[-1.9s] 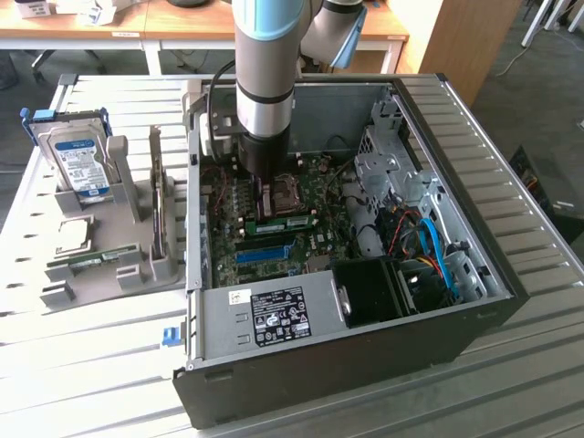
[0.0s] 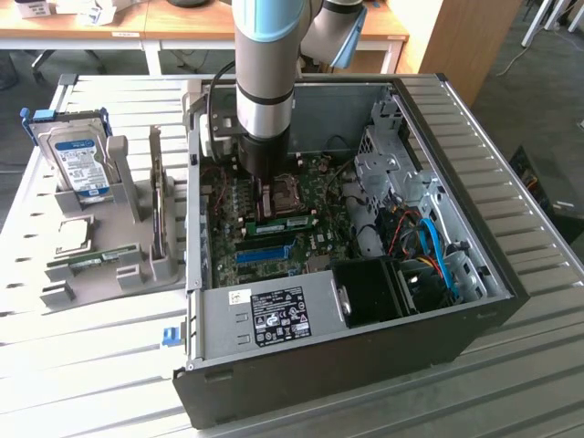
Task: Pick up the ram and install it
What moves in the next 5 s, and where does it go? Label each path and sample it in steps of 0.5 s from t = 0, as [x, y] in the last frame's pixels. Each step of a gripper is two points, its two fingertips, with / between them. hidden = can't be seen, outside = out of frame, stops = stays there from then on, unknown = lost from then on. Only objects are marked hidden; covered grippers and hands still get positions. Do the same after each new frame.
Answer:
black two-finger gripper: [263, 224]/[263, 221] [263, 224]/[263, 221] [263, 224]/[263, 221] [263, 220]/[263, 218] [263, 216]/[263, 213] [263, 212]/[263, 209] [263, 208]/[263, 205] [263, 201]/[263, 199] [263, 194]/[263, 192] [264, 187]/[264, 184] [265, 184]/[265, 181]

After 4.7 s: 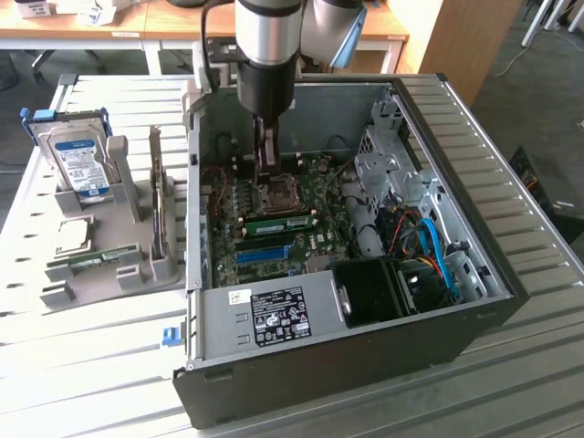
black two-finger gripper: [264, 184]/[264, 182] [266, 183]/[266, 180] [269, 182]/[269, 179] [273, 180]/[273, 178] [281, 179]/[280, 176] [288, 178]/[288, 175] [296, 177]/[295, 174] stops

